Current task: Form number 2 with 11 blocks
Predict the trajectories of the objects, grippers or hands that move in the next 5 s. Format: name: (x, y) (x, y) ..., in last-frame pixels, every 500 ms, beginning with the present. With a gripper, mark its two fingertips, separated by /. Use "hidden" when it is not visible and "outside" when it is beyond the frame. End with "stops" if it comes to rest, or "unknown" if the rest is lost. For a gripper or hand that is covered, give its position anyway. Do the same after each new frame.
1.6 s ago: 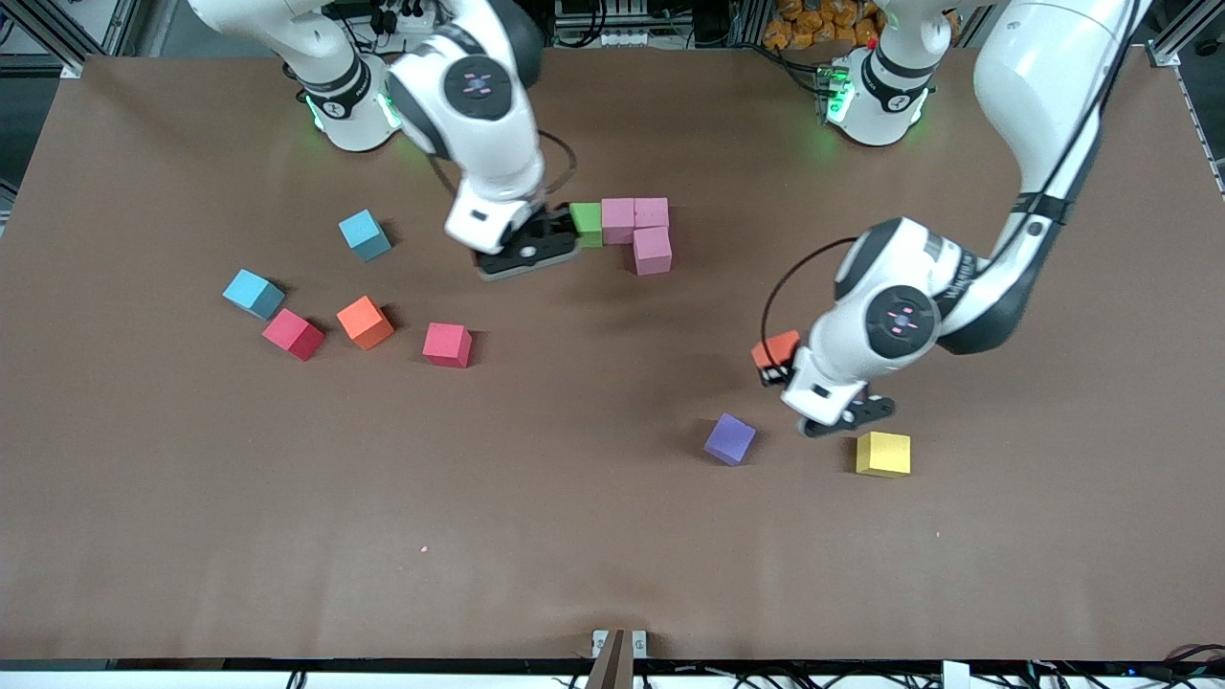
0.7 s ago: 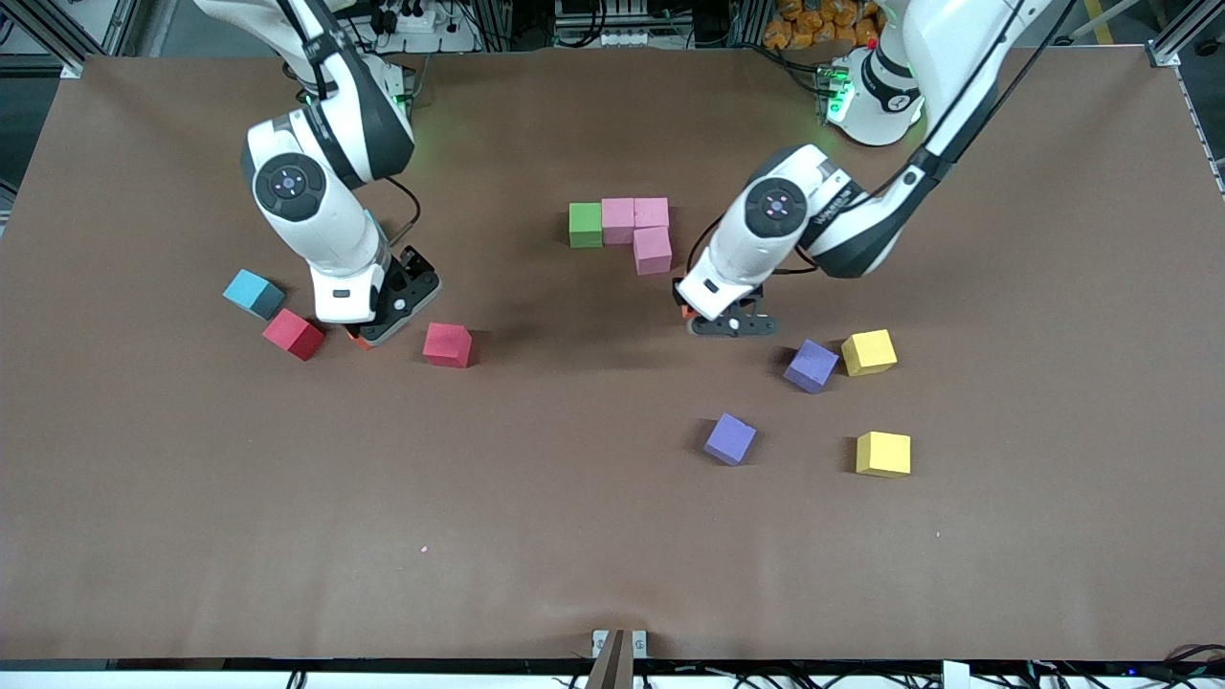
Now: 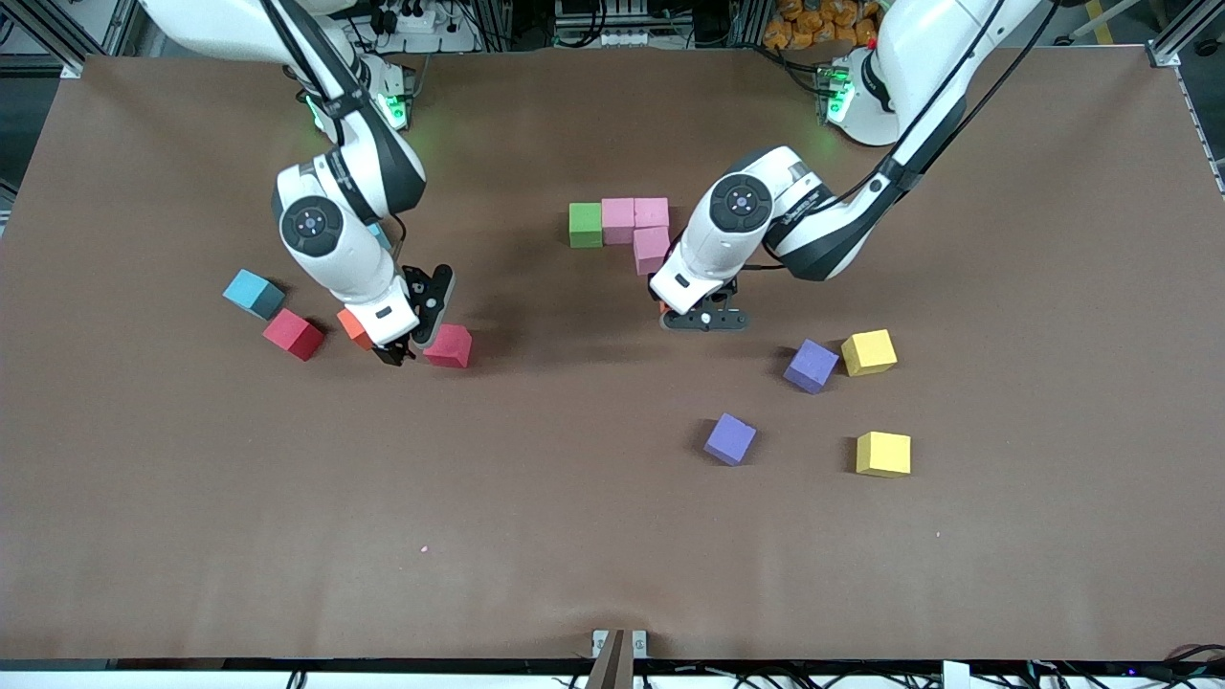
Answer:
robot's left gripper: (668, 303)/(693, 303) (659, 314)/(684, 313) (646, 305)/(671, 304) (648, 307)/(672, 306) (645, 305)/(669, 303) (644, 304)/(669, 302) stops
robot's right gripper: (409, 356)/(426, 308) (420, 364)/(433, 317) (434, 372)/(445, 325) (438, 373)/(448, 328) (441, 367)/(449, 335) stops

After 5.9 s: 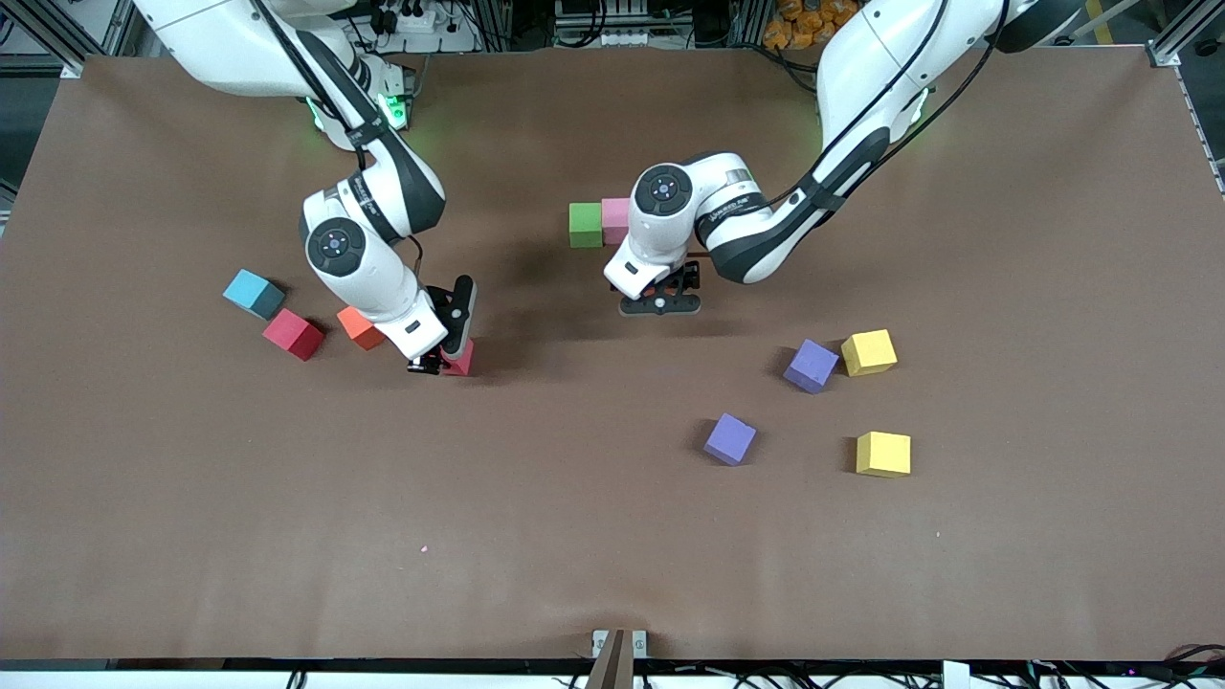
red block: (452, 356) (466, 353) (511, 334) (549, 318) (586, 303) (614, 291) stops
robot's left gripper: (630, 293)/(676, 291) (631, 307)/(681, 303) (690, 354)/(741, 339) (797, 407)/(841, 378) (801, 400)/(832, 360) (804, 386)/(834, 346) (806, 384)/(836, 344) (800, 383)/(829, 345) (797, 383)/(826, 345) stops
robot's right gripper: (443, 366)/(450, 338) (458, 363)/(464, 335) (506, 341)/(511, 313) (574, 310)/(578, 282) (597, 302)/(601, 275) (610, 300)/(613, 273) (612, 296)/(615, 270) (612, 296)/(615, 270) (617, 294)/(619, 267) stops

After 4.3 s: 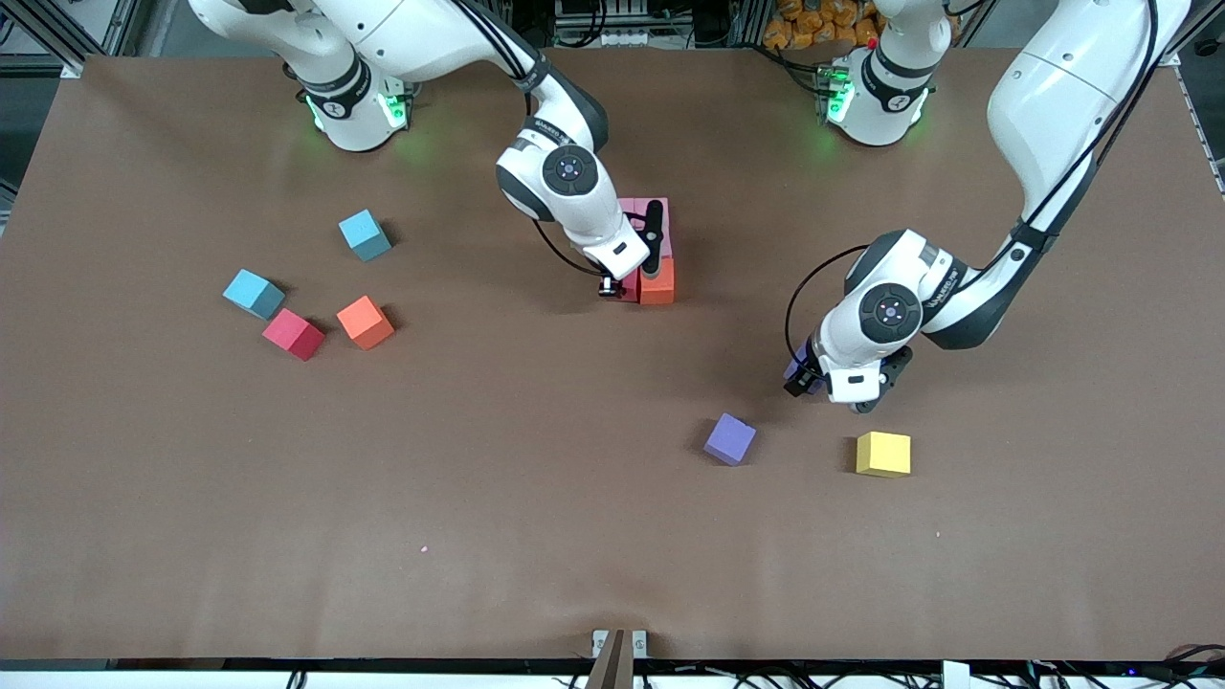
purple block: (810, 367) (810, 367) (808, 370) (805, 375) (759, 360) (696, 335) (633, 311) (602, 298) (580, 288) (570, 282) (581, 284)
robot's left gripper: (795, 382)/(824, 344) (797, 379)/(820, 349) (796, 385)/(823, 350) (799, 380)/(815, 358) (768, 382)/(786, 359) (687, 357)/(701, 331) (620, 317)/(630, 291) (583, 292)/(589, 265) (564, 295)/(568, 268) (564, 288)/(565, 261) (574, 291)/(574, 264)
robot's right gripper: (620, 293)/(622, 266) (617, 297)/(620, 266) (619, 300)/(623, 256) (546, 303)/(559, 254) (410, 335)/(436, 286) (334, 334)/(372, 293) (332, 335)/(370, 298) (333, 336)/(370, 302) (342, 336)/(377, 302) (356, 337)/(381, 312) (350, 348)/(372, 325)

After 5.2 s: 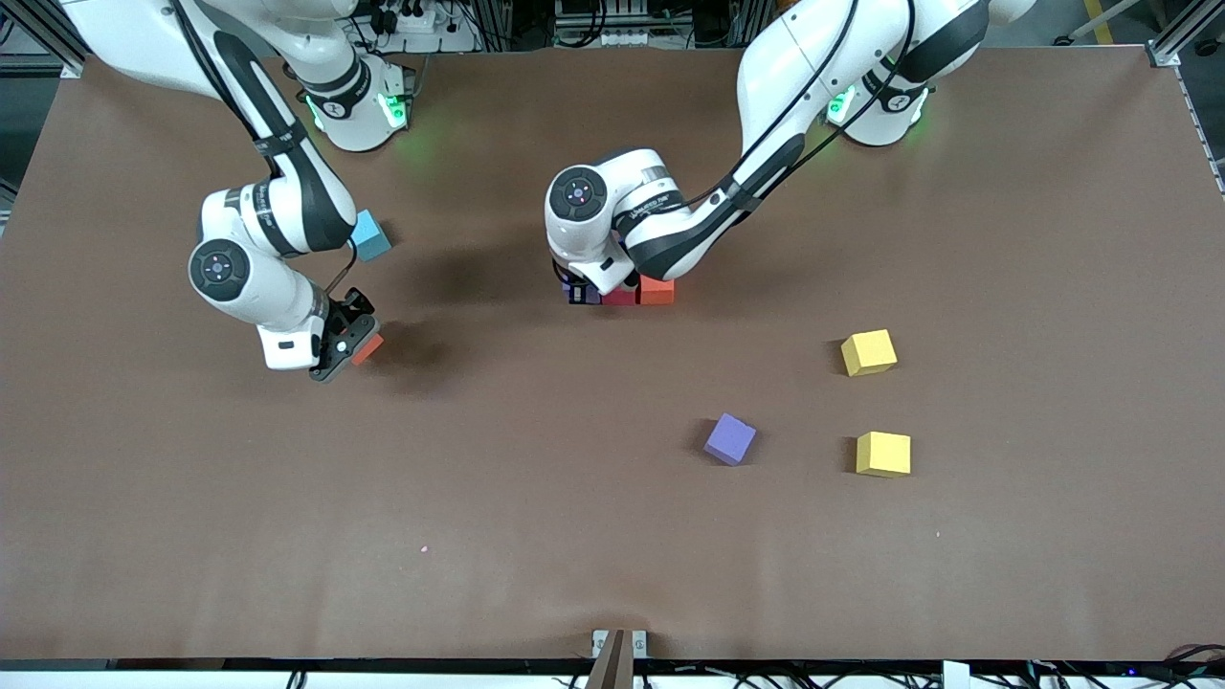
orange block: (358, 343) (358, 343) (358, 343) (359, 343) (378, 348) (434, 340) (499, 329) (549, 329) (588, 329) stops
robot's left gripper: (578, 293)/(578, 266) (580, 291)/(580, 265) (586, 298)/(586, 272) (580, 308)/(580, 262) (566, 309)/(564, 260) (623, 369)/(619, 316) (674, 430)/(672, 375) (717, 466)/(718, 410) (716, 455)/(732, 404) (721, 450)/(743, 401) (721, 452)/(746, 406)
robot's right gripper: (343, 351)/(365, 328) (341, 352)/(364, 329) (341, 352)/(364, 329) (341, 352)/(364, 329) (358, 362)/(381, 338) (417, 346)/(444, 326) (499, 325)/(530, 313) (558, 326)/(589, 320) (574, 325)/(604, 321) stops

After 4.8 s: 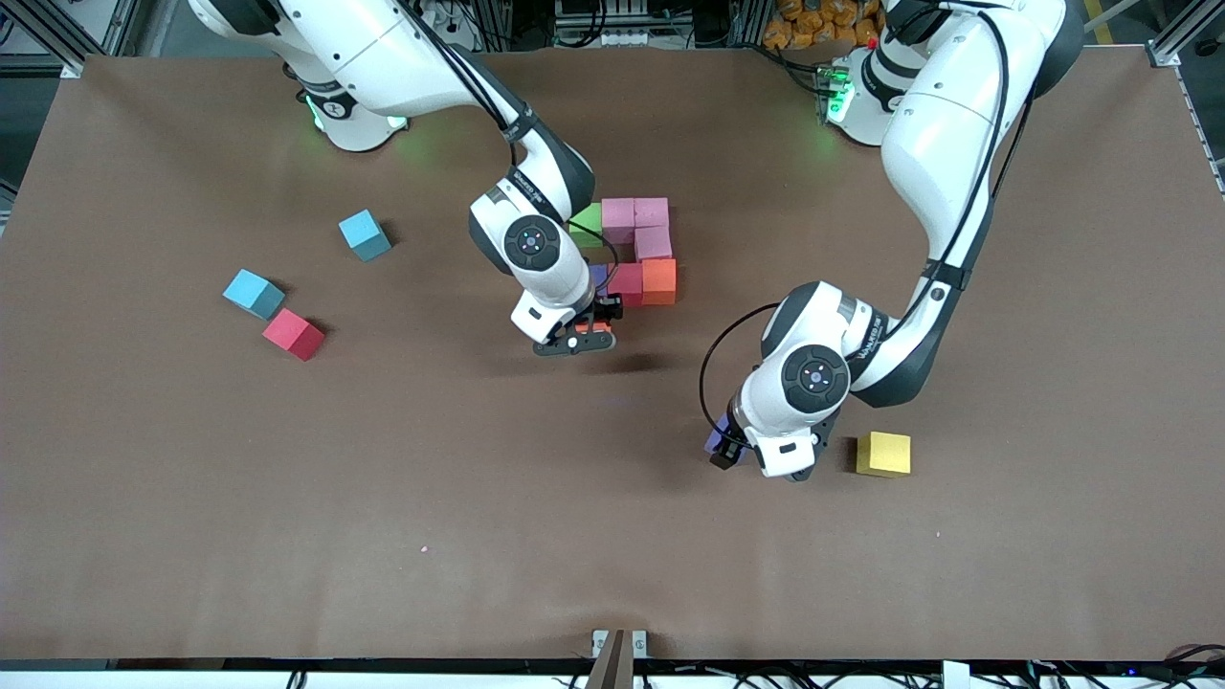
purple block: (729, 438) (729, 438) (729, 438) (729, 438) (728, 441) (726, 444) (713, 440) (688, 430) (658, 415) (626, 396) (606, 384)
robot's left gripper: (720, 451)/(744, 403) (722, 455)/(746, 409) (717, 464)/(741, 419) (715, 466)/(739, 421) (715, 464)/(737, 420) (717, 457)/(731, 430) (707, 455)/(715, 426) (690, 448)/(690, 417) (662, 434)/(665, 403) (612, 401)/(628, 376) (590, 381)/(616, 366)
robot's right gripper: (576, 326)/(606, 322) (575, 327)/(605, 323) (575, 327)/(605, 323) (574, 328)/(604, 323) (566, 330)/(609, 323) (558, 338)/(608, 331) (477, 340)/(530, 333) (351, 348)/(403, 331) (269, 346)/(317, 317) (261, 344)/(296, 305) (266, 347)/(295, 306)

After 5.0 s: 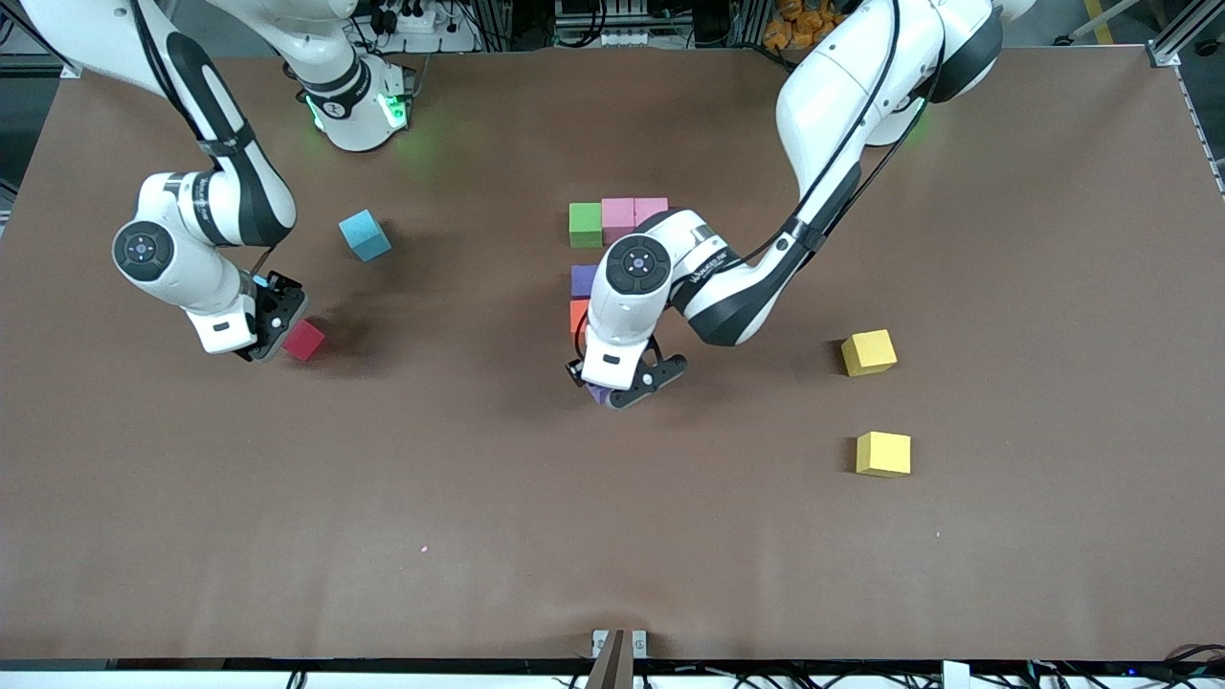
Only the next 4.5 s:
purple block: (605, 383) (599, 371) hidden hidden hidden (595, 361) stops
red block: (300, 339) (300, 341) (301, 341) (311, 346) (321, 352) (329, 356) stops
robot's left gripper: (590, 381)/(616, 366) (581, 368)/(609, 358) (579, 365)/(608, 358) stops
robot's right gripper: (267, 348)/(295, 307) (272, 352)/(300, 312) (281, 347)/(298, 321) (278, 356)/(296, 329) (300, 364)/(318, 336) (307, 365)/(325, 338) stops

